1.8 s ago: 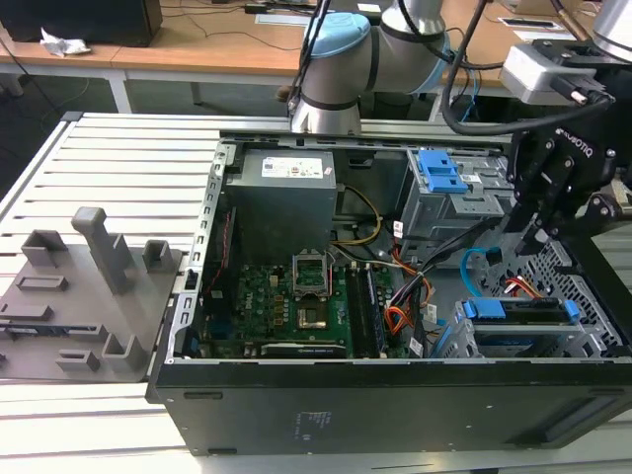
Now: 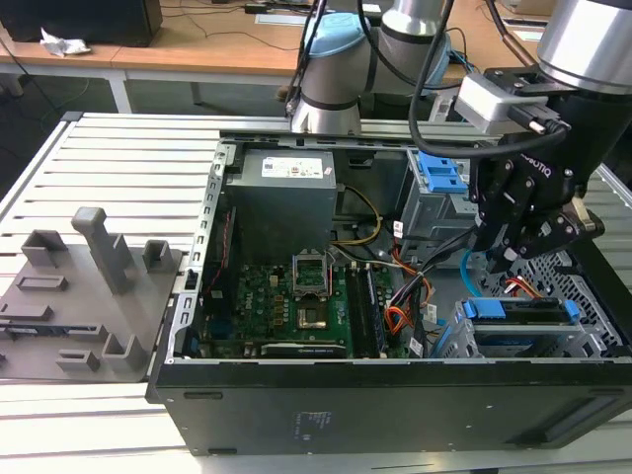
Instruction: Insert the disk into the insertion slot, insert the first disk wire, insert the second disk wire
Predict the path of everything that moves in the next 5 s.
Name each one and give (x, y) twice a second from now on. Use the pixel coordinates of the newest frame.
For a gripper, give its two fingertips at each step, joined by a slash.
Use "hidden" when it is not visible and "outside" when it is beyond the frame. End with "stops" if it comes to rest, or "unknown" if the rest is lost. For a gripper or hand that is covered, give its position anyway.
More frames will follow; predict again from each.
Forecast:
blue SATA data cable: (470, 269) (471, 271) (472, 273) (473, 275) (473, 277) (474, 277) (475, 277) (482, 277) (491, 277) stops
gripper: (483, 248)/(499, 267) (488, 255)/(493, 261) (489, 256)/(493, 261) (496, 271)/(500, 276) (500, 281)/(505, 286) (501, 282)/(505, 287) (500, 282)/(503, 287) (508, 283)/(511, 289) (518, 287)/(521, 292) (522, 290)/(525, 295) (522, 292)/(525, 297)

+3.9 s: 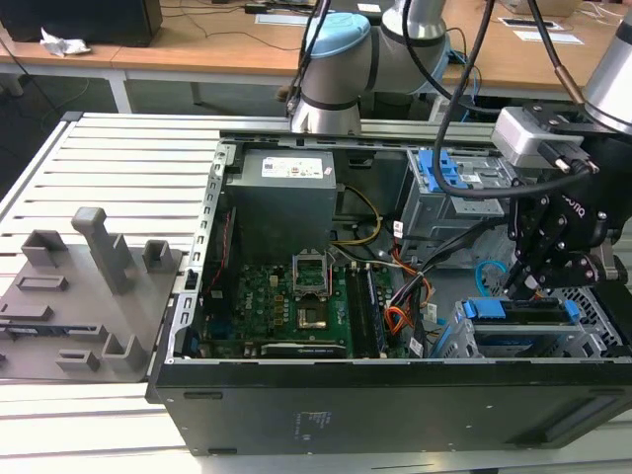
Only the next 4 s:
gripper: (516, 286)/(519, 291) (522, 289)/(525, 294) (522, 292)/(525, 297) (523, 293)/(526, 299) (522, 295)/(525, 301) (522, 296)/(525, 301) (521, 291)/(528, 303) (529, 283)/(533, 289) (537, 276)/(538, 277)

